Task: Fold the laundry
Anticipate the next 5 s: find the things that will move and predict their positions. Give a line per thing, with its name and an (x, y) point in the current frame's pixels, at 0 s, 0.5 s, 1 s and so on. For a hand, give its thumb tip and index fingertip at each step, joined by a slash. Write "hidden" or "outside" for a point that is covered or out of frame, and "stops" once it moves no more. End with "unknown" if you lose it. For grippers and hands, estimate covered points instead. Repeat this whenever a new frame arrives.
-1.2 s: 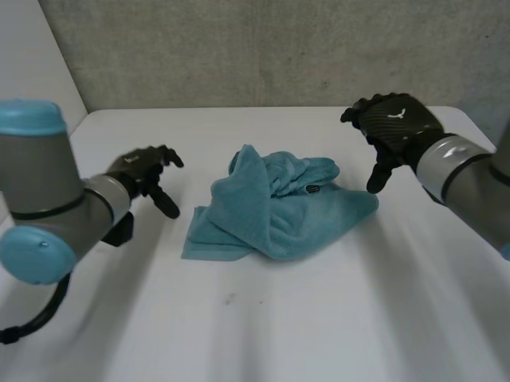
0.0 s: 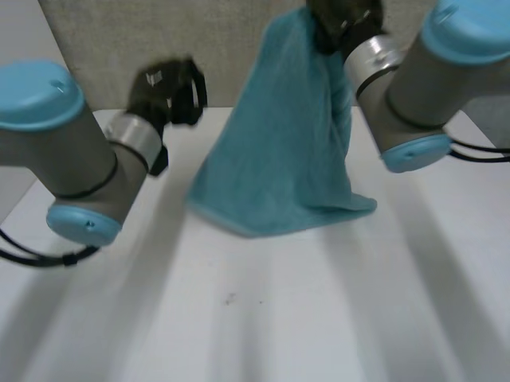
teal towel: (283, 145) (296, 175) (310, 205) (298, 180) (255, 115) (289, 217) (291, 219) (292, 220) (291, 222) (300, 212) (308, 210)
left robot hand: (194, 119)/(203, 103) (215, 155)/(225, 134) (236, 191)/(246, 165) (192, 136)/(198, 120) (155, 102)/(162, 81) (168, 242)/(176, 220) (159, 246)/(167, 224) (155, 246)/(163, 224) (157, 252)/(163, 226) (148, 258)/(156, 211) (147, 264)/(161, 214)
right robot hand: (325, 49)/(312, 28) (329, 117)/(312, 90) (334, 185)/(311, 153) (341, 156)/(326, 129) (357, 112)/(339, 67) (382, 254)/(343, 183) (425, 235)/(392, 182) (437, 224)/(415, 181) (425, 210)/(415, 182) outside (508, 185)/(504, 166)

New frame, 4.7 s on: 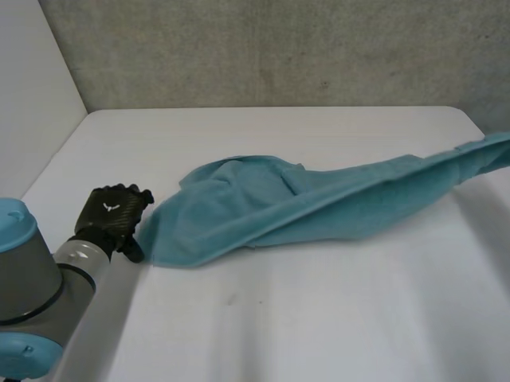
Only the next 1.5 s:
left robot hand: (140, 259)/(151, 200) (151, 267)/(168, 223) (152, 271)/(169, 228) (155, 256)/(166, 225)
right robot hand: outside (508, 185)/(504, 166) (502, 191)/(497, 175) (496, 194)/(492, 178)

